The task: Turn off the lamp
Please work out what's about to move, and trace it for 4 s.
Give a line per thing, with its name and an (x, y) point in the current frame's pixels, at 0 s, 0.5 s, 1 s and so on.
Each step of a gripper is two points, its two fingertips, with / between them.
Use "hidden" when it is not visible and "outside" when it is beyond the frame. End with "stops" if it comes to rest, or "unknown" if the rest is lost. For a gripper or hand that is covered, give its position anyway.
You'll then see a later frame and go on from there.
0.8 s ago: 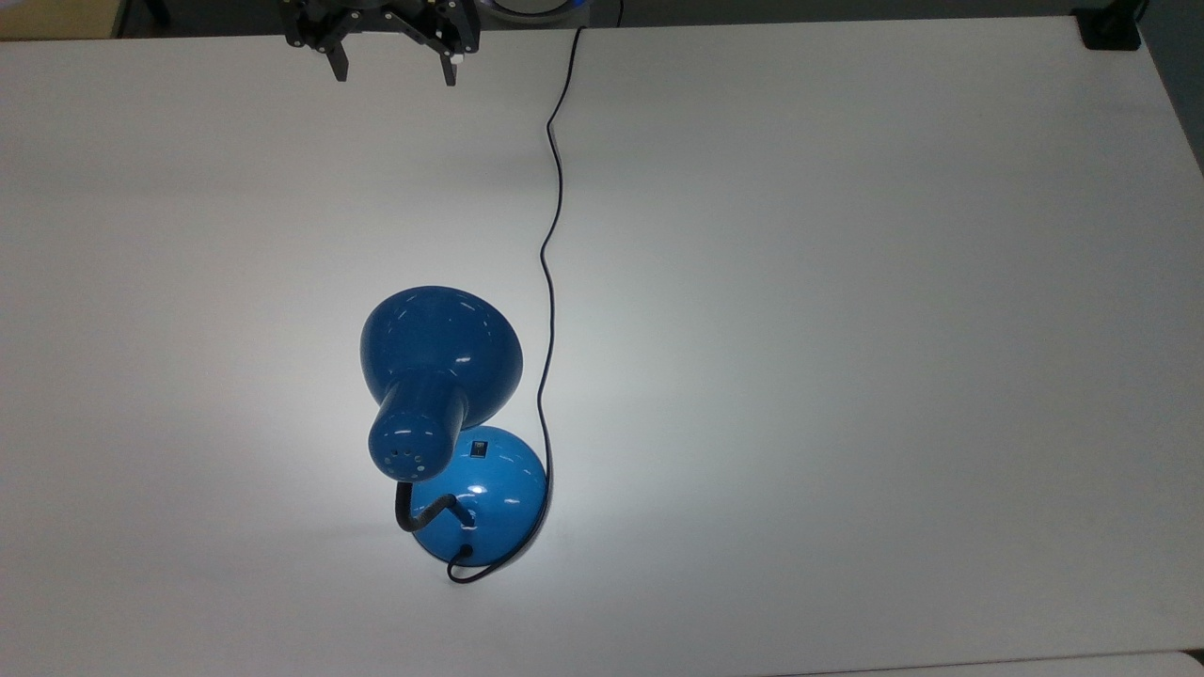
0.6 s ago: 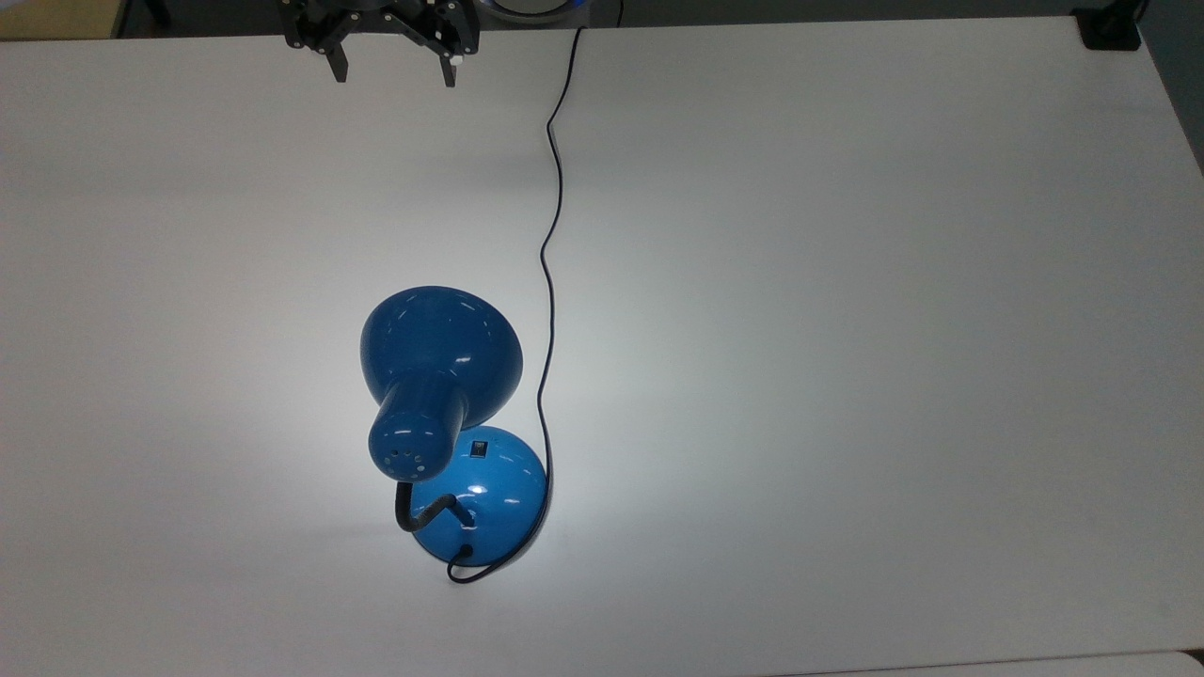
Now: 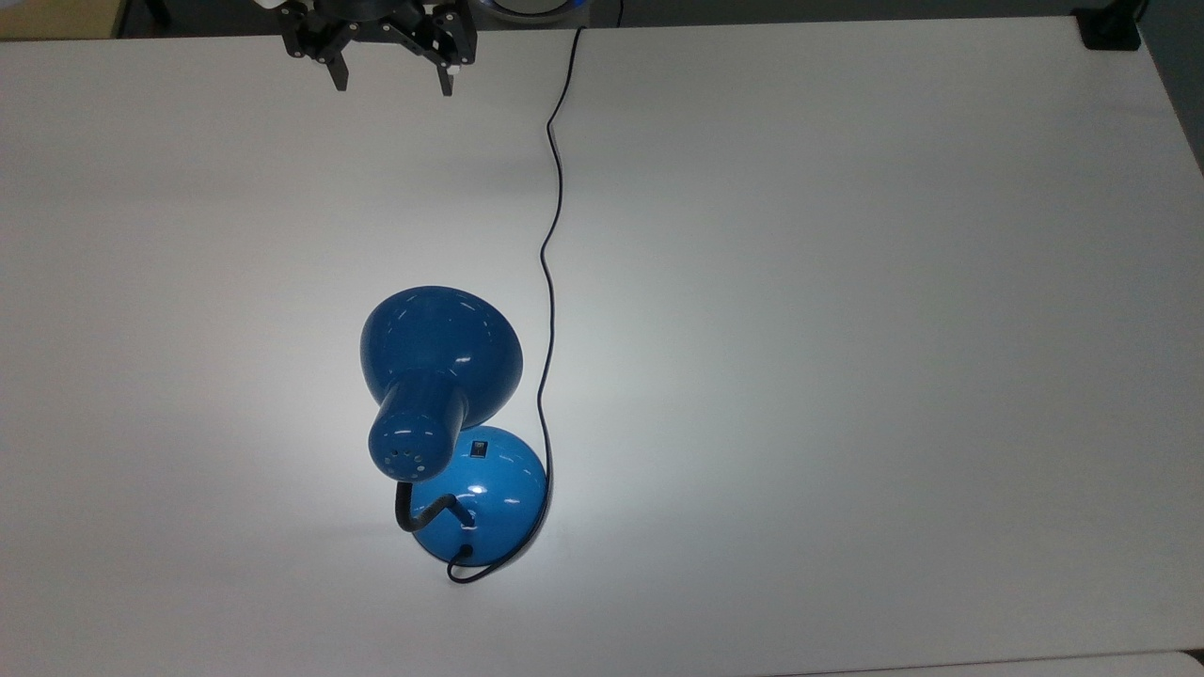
gripper: (347, 85)/(442, 88) (376, 166)/(412, 164) (445, 302)/(446, 302) (465, 400)/(465, 400) (471, 438)/(471, 438) (483, 457)/(484, 457) (494, 457)/(494, 457) (503, 450)/(503, 450) (511, 385)/(515, 385)

